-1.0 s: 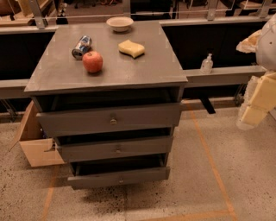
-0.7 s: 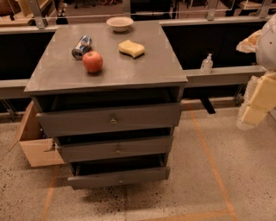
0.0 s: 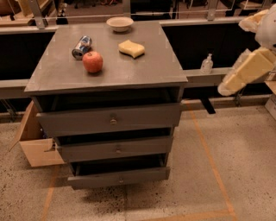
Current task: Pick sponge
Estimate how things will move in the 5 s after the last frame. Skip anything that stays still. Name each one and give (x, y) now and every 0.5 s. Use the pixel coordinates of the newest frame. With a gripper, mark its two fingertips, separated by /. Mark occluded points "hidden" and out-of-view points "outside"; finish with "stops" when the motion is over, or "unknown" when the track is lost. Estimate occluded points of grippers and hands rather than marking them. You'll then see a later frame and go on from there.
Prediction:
robot gripper: (223, 92)/(240, 24) (186, 64)/(215, 14) (159, 53)/(192, 13) (148, 55)/(181, 16) (138, 57)/(170, 20) (135, 57)/(167, 27) (133, 58)/(164, 31) (130, 58)/(160, 33) (128, 58)/(157, 36) (123, 57)/(150, 38) (122, 55)/(141, 41)

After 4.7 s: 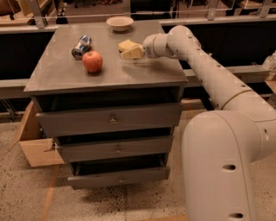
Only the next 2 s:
yellow sponge: (132, 49) (127, 49) (122, 46) (116, 42) (111, 38)
robot gripper: (122, 57)/(147, 38) (123, 54)/(137, 42) (120, 50)/(130, 40) (115, 46)/(125, 36) (111, 42)/(119, 32)

